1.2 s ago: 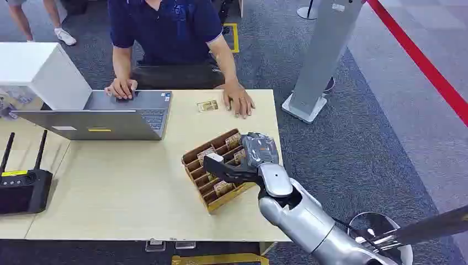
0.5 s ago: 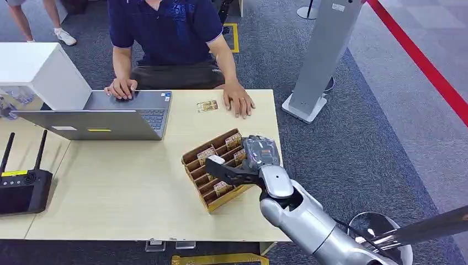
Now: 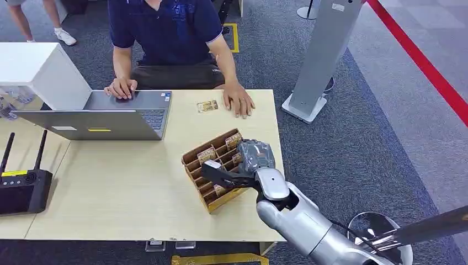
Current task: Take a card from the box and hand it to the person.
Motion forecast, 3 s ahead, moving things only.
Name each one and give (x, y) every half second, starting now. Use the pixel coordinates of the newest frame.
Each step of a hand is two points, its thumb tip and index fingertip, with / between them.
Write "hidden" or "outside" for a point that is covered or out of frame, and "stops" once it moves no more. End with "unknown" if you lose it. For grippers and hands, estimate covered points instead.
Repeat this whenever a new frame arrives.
small gold printed card: (233, 141) (234, 142) (234, 142) (233, 138) (232, 126) (234, 112) (235, 110)
robot hand: (205, 163)/(241, 146) (205, 162)/(241, 147) (206, 162)/(242, 147) (205, 144)/(241, 137) (204, 120)/(238, 121) (204, 105)/(235, 105) (204, 105)/(237, 98)
human hand on the right: (228, 109)/(237, 116) (228, 109)/(237, 116) (230, 98)/(240, 107) (231, 92)/(242, 103) (233, 96)/(244, 105) (235, 104)/(244, 110) (236, 105)/(245, 111)

